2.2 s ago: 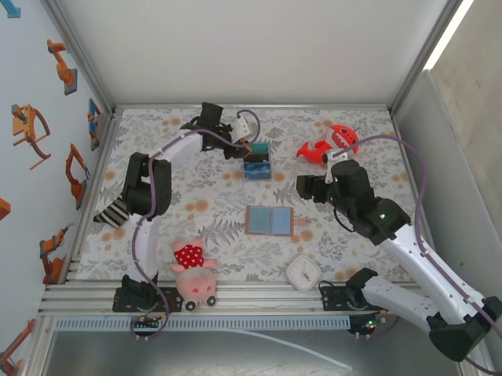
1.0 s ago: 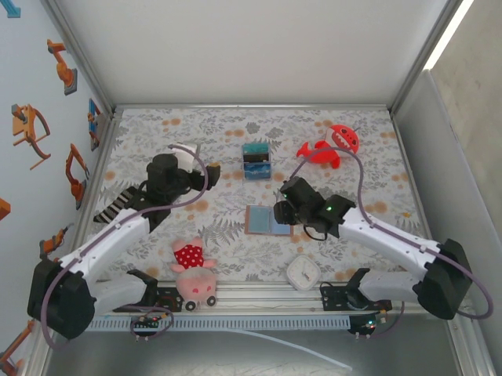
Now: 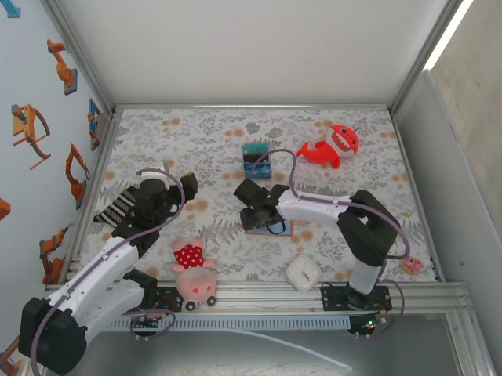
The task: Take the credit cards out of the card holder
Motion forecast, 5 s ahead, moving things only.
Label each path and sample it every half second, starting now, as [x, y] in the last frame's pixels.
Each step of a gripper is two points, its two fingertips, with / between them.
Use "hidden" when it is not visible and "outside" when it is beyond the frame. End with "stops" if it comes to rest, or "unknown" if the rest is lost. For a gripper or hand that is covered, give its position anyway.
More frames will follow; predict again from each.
robot's left gripper: [161, 178]/[189, 175] [161, 179]/[189, 176] [162, 180]/[189, 177] [161, 179]/[188, 176] [161, 175]/[189, 172] [163, 173]/[190, 170] [183, 177]/[211, 180] [205, 195]/[231, 203] [211, 204]/[236, 214] [217, 208]/[241, 218] [220, 211]/[244, 222]
robot's right gripper: [248, 222]/[263, 218] [248, 224]/[263, 221] [251, 224]/[260, 222] [249, 228]/[254, 226] [255, 226]/[264, 222] [266, 221]/[275, 218] [283, 223]/[290, 222] [290, 215]/[296, 216] [282, 215]/[287, 216] [269, 216]/[274, 216] [263, 217]/[267, 218]

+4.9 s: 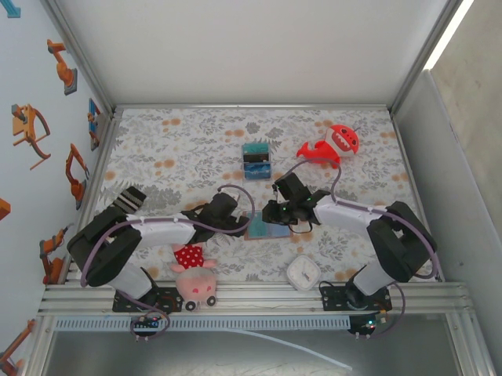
robot's left gripper: [220, 211]/[243, 221] [221, 210]/[245, 221] [222, 211]/[245, 223] [222, 210]/[245, 222] [222, 210]/[245, 221] [222, 209]/[245, 221] [222, 209]/[244, 221] [221, 207]/[244, 220] [232, 194]/[255, 209] [234, 198]/[255, 213] [232, 199]/[253, 214]

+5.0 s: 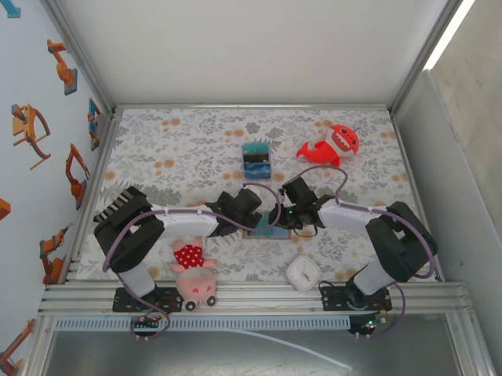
teal credit card: [264, 224] [264, 224] [264, 224] [264, 223] [265, 223] [267, 222] [273, 218] [279, 207] [274, 198] [263, 192] [254, 197]
robot's left gripper: [232, 199]/[253, 214] [231, 199]/[253, 214] [231, 199]/[253, 215] [231, 200]/[253, 215] [231, 200]/[253, 214] [231, 200]/[253, 214] [230, 196]/[252, 210] [224, 183]/[249, 196] [200, 172]/[228, 181] [192, 167]/[217, 178] [219, 174]/[233, 193]
robot's right gripper: [270, 221]/[273, 222] [270, 212]/[274, 213] [270, 221]/[275, 223] [267, 225]/[271, 227] [266, 224]/[267, 225] [270, 223]/[270, 223] [280, 219]/[280, 219] [284, 211]/[284, 211] [280, 197]/[280, 197] [269, 192]/[269, 192] [259, 198]/[259, 198]

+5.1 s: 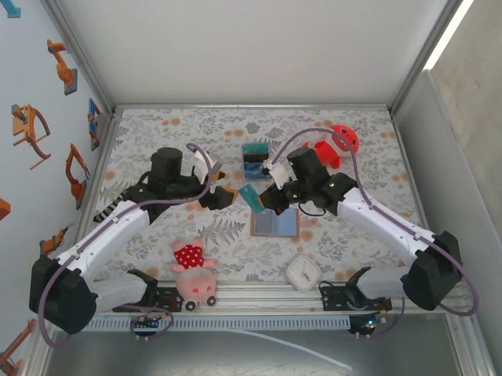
teal credit card: [253, 198] [250, 203] [250, 200] [244, 189] [240, 173] [241, 176] [241, 181] [247, 188] [251, 195] stops
robot's left gripper: [225, 176]/[236, 194] [244, 198]/[246, 207] [246, 204]/[246, 204] [235, 193]/[235, 193] [237, 179]/[237, 179] [238, 182]/[239, 183] [238, 184]/[240, 188] [231, 176]/[239, 194] [238, 175]/[244, 193] [247, 185]/[248, 199] [248, 198]/[248, 198]
robot's right gripper: [259, 199]/[259, 199] [256, 203]/[256, 203] [257, 205]/[262, 197] [259, 198]/[271, 188] [250, 189]/[256, 181] [249, 180]/[251, 176] [249, 179]/[249, 179] [257, 187]/[257, 187] [256, 191]/[256, 191] [256, 197]/[256, 197] [255, 197]/[257, 194]

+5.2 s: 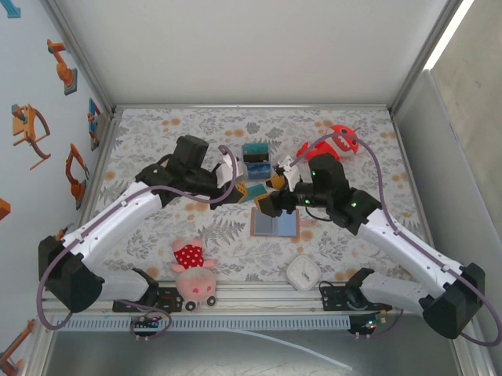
teal credit card: [252, 193] [242, 168] [251, 149] [255, 148] stops
robot's left gripper: [247, 194]/[247, 194] [238, 170]/[238, 170] [247, 146]/[247, 146] [249, 149]/[249, 149] [251, 145]/[251, 145] [252, 147]/[252, 147] [253, 143]/[254, 149] [254, 141]/[255, 154] [235, 136]/[246, 159] [207, 154]/[229, 169] [175, 171]/[202, 173]
robot's right gripper: [255, 199]/[266, 185] [270, 182]/[296, 171] [282, 176]/[311, 171] [295, 176]/[324, 174] [300, 176]/[329, 176] [301, 176]/[330, 176] [301, 177]/[330, 177] [300, 178]/[331, 178] [293, 187]/[319, 186] [274, 207]/[292, 205] [259, 221]/[274, 217]

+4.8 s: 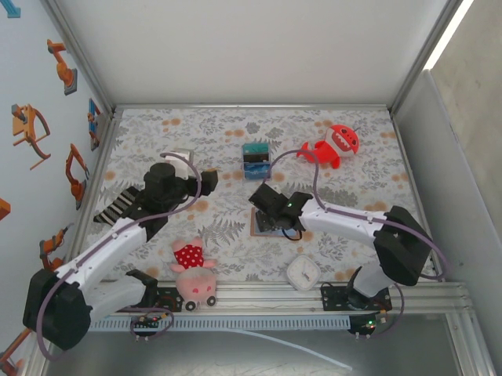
pink card holder: [275, 222] [275, 222] [275, 222] [274, 223] [267, 226] [266, 227] [266, 227] [266, 227] [265, 227] [259, 228] [250, 230]
robot's left gripper: [187, 165]/[213, 171] [159, 181]/[186, 177] [159, 186]/[186, 180] [159, 186]/[186, 181] [158, 185]/[186, 180] [158, 185]/[186, 180] [158, 186]/[185, 181] [158, 186]/[186, 181] [159, 185]/[186, 180] [159, 183]/[186, 179] [170, 180]/[199, 179]
robot's right gripper: [264, 220]/[278, 217] [255, 224]/[269, 220] [254, 227]/[269, 223] [254, 227]/[266, 224] [248, 232]/[259, 228] [242, 232]/[254, 226] [244, 235]/[255, 229] [247, 235]/[257, 229] [252, 233]/[257, 230] [251, 229]/[252, 229] [256, 227]/[256, 227]

